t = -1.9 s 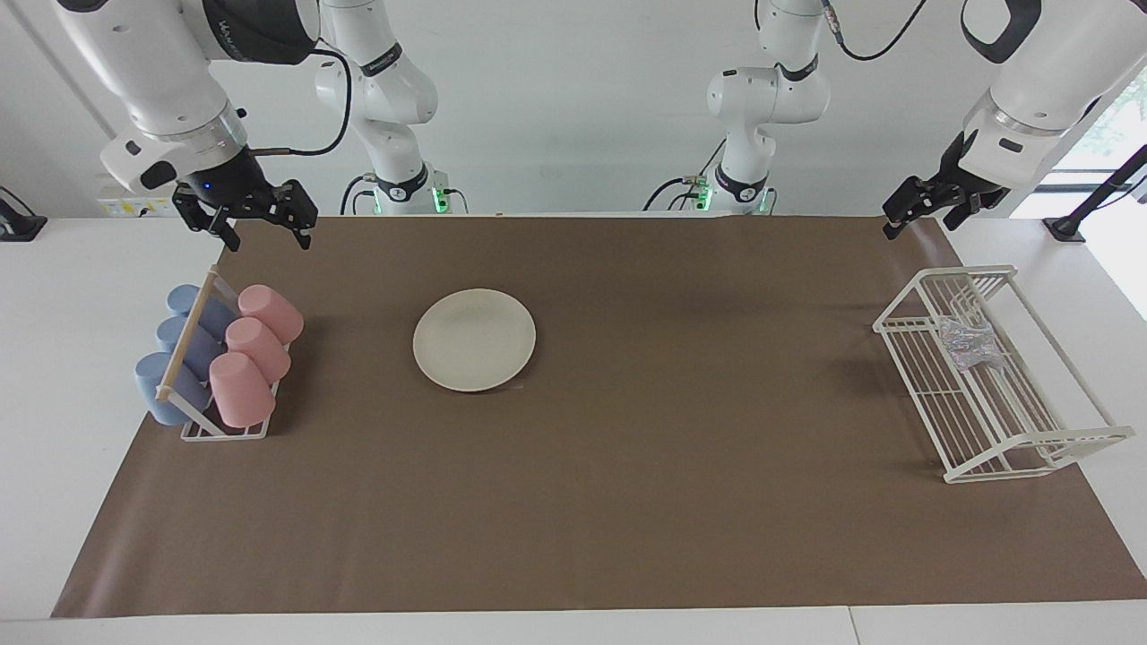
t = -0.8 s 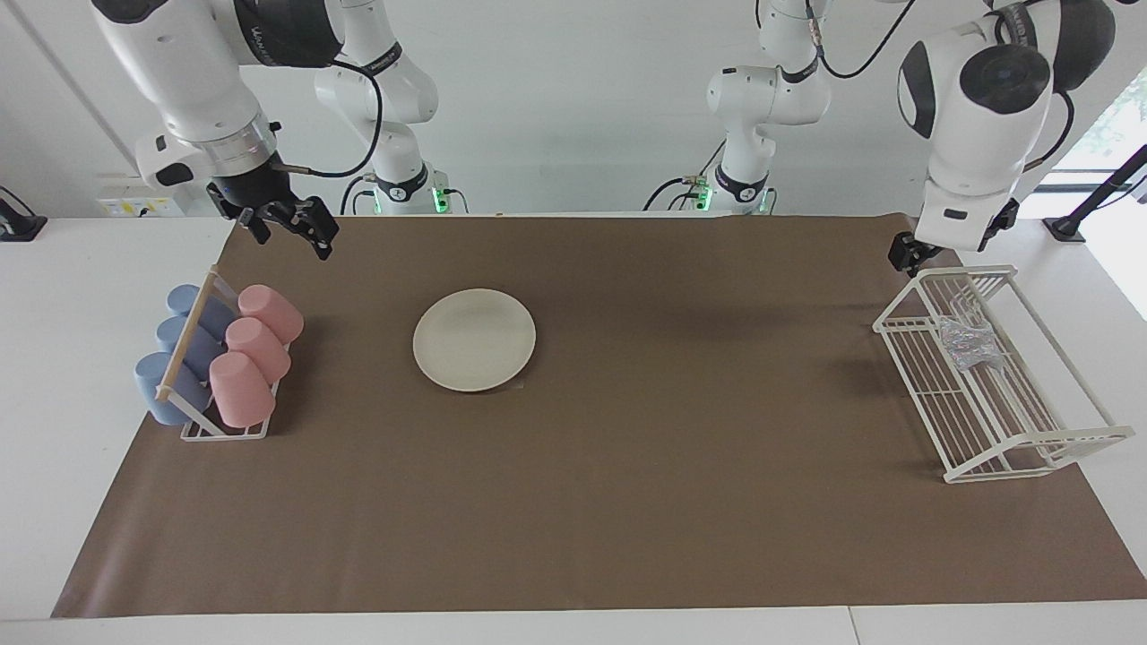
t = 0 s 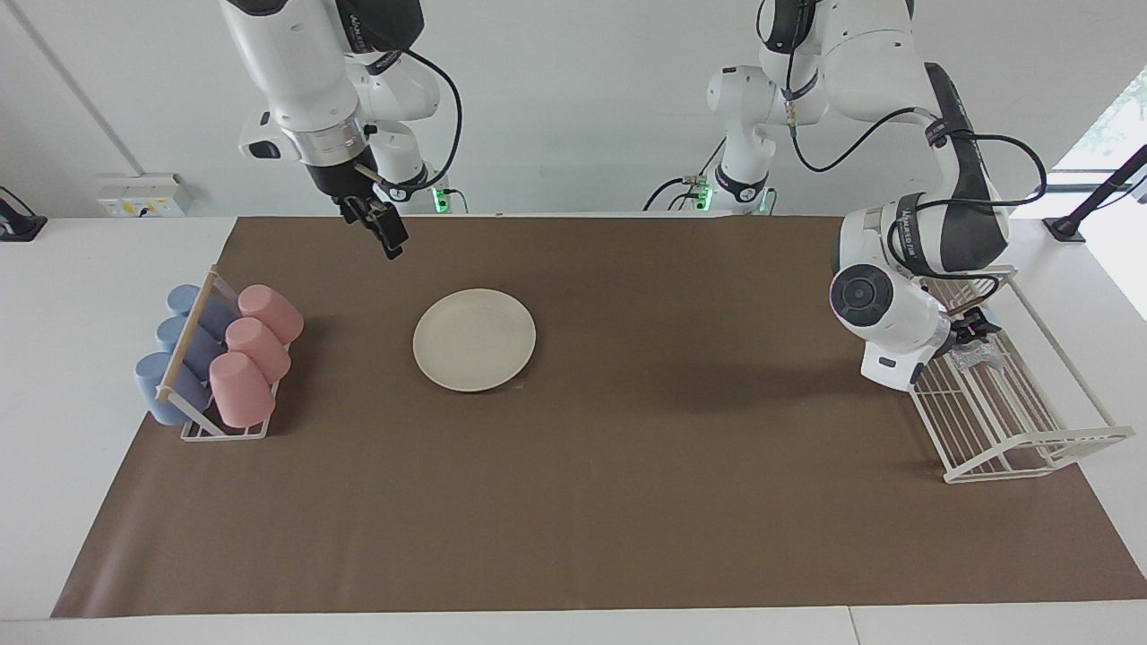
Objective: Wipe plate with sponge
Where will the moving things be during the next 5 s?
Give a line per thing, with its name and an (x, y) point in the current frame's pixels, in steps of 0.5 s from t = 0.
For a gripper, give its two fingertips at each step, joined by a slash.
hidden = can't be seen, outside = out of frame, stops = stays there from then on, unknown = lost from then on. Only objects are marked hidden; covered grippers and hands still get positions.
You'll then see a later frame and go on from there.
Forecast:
silver mesh sponge: (970, 344) (970, 344) (973, 344) (915, 302) (866, 256) (804, 234) (729, 222) (696, 220) stops
robot's left gripper: (924, 359)/(982, 335) (937, 358)/(976, 342) (961, 348)/(963, 347) (923, 309)/(926, 308) (888, 241)/(890, 241) (820, 237)/(821, 238) (745, 215)/(745, 216) (713, 216)/(713, 217) stops
robot's right gripper: (353, 223)/(393, 255) (394, 209)/(430, 244) (406, 208)/(438, 244) (435, 210)/(453, 248) (537, 195)/(544, 238) (606, 204)/(614, 247) (661, 194)/(674, 230) (666, 193)/(678, 226) (662, 190)/(675, 223) (673, 193)/(687, 224) (679, 200)/(691, 223)

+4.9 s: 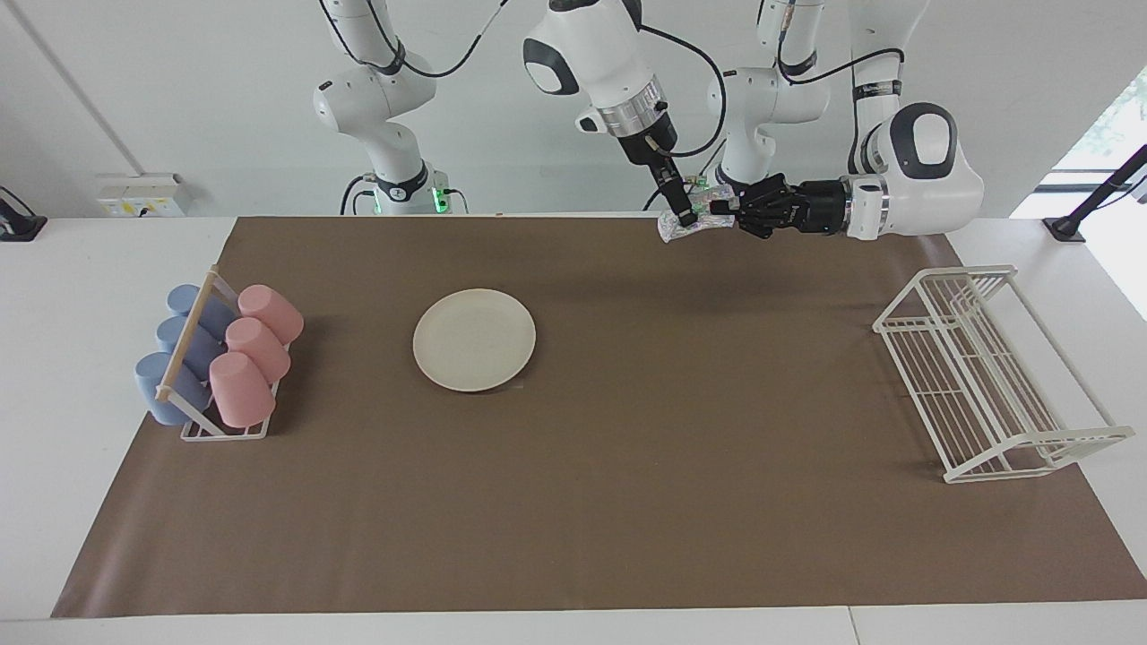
silver mesh sponge: (695, 215) (695, 211) (692, 213) (645, 238) (561, 304) (516, 331) (481, 343) (474, 345) (483, 342) (477, 344) (491, 337)
robot's left gripper: (715, 209)/(715, 210) (712, 206)/(712, 207) (714, 203)/(713, 211) (746, 199)/(754, 227) (785, 221)/(807, 239) (797, 244)/(833, 256) (792, 247)/(831, 258) (798, 252)/(837, 261) stops
robot's right gripper: (677, 196)/(690, 224) (684, 214)/(687, 219) (683, 216)/(684, 219) (629, 245)/(631, 247) (533, 323)/(535, 326) (501, 332)/(503, 335) (466, 346)/(468, 348) (463, 347)/(466, 349) (497, 335)/(499, 337) (454, 351)/(456, 353) (472, 344)/(474, 346)

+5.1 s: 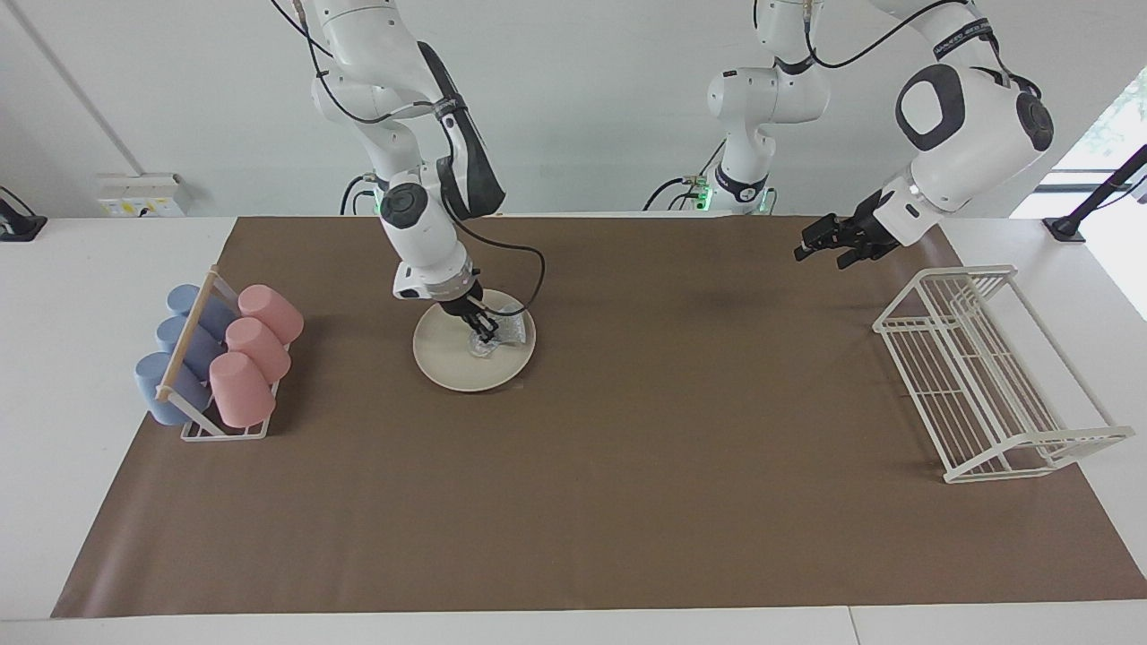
silver mesh sponge: (498, 333) (510, 327) (544, 294) (548, 237) (576, 210) (598, 211) (599, 211) (599, 211) (599, 213) (599, 213) (605, 220)
robot's left gripper: (800, 256)/(839, 263) (800, 257)/(839, 264) (800, 258)/(839, 265) (780, 258)/(816, 262) (759, 238)/(773, 251) (726, 211)/(725, 237) (656, 190)/(658, 223) (625, 184)/(630, 216) (615, 186)/(619, 209) (606, 191)/(607, 193) (609, 191)/(609, 192)
robot's right gripper: (485, 339)/(487, 341) (498, 333)/(500, 335) (533, 300)/(535, 302) (531, 223)/(533, 226) (566, 214)/(568, 217) (586, 214)/(588, 217) (586, 215)/(588, 218) (586, 215)/(588, 218) (586, 216)/(588, 218) (586, 215)/(588, 218) (579, 206)/(592, 224)

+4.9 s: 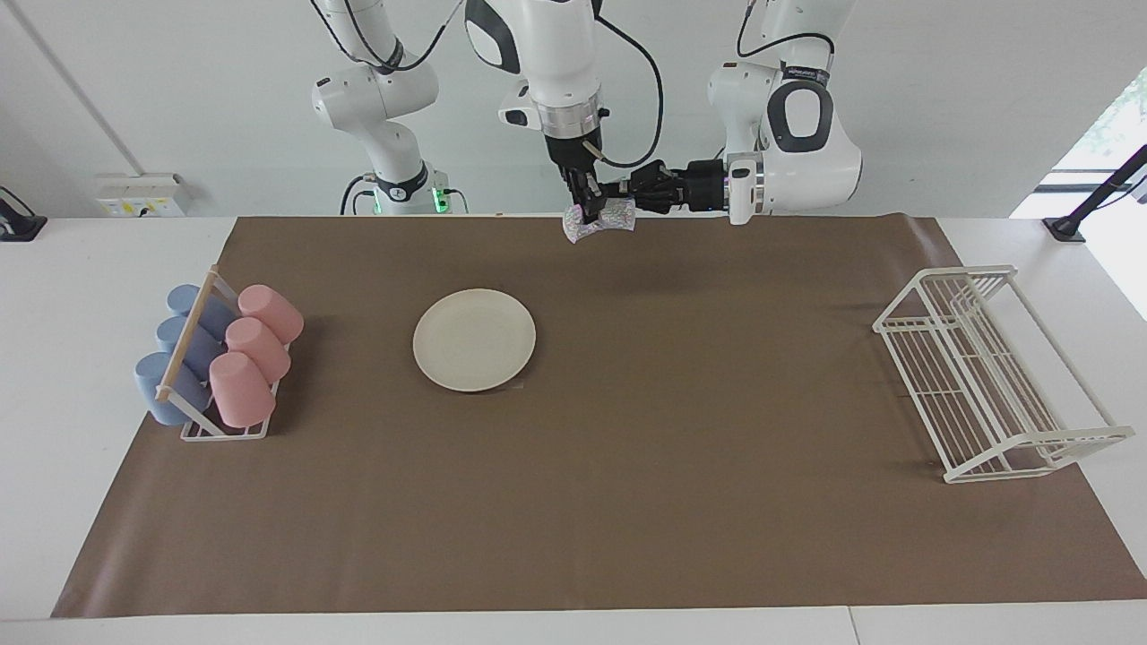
silver mesh sponge: (599, 217) (626, 233) (704, 258) (765, 278) (805, 270) (861, 265) (927, 273) (971, 309) (984, 349) (983, 358) (982, 360)
robot's left gripper: (608, 191)/(609, 193) (626, 204)/(627, 206) (707, 234)/(708, 235) (758, 258)/(760, 258) (797, 249)/(801, 248) (850, 240)/(854, 238) (909, 248)/(913, 246) (960, 290)/(964, 287) (967, 336)/(971, 333) (964, 339)/(967, 337) (962, 345)/(975, 338)
robot's right gripper: (582, 210)/(591, 222) (554, 196)/(586, 227) (499, 210)/(543, 234) (417, 236)/(472, 246) (271, 264)/(334, 263) (222, 261)/(290, 256) (217, 259)/(285, 255) (226, 249)/(293, 250) stops

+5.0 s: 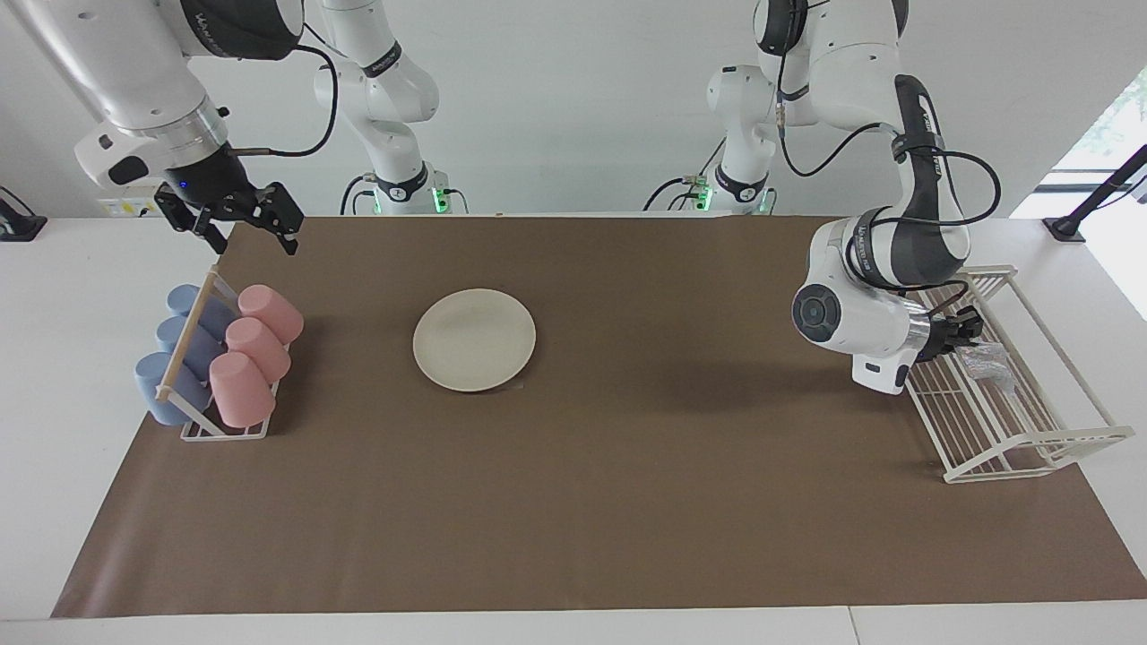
robot's left gripper: (963, 344)/(973, 339) (936, 355)/(988, 327) (927, 354)/(981, 324) (920, 316)/(972, 284) (910, 255)/(961, 238) (878, 241)/(926, 231) (880, 250)/(926, 237) (887, 245)/(943, 240) (880, 257)/(937, 255) (884, 256)/(939, 249) (890, 253)/(943, 243)

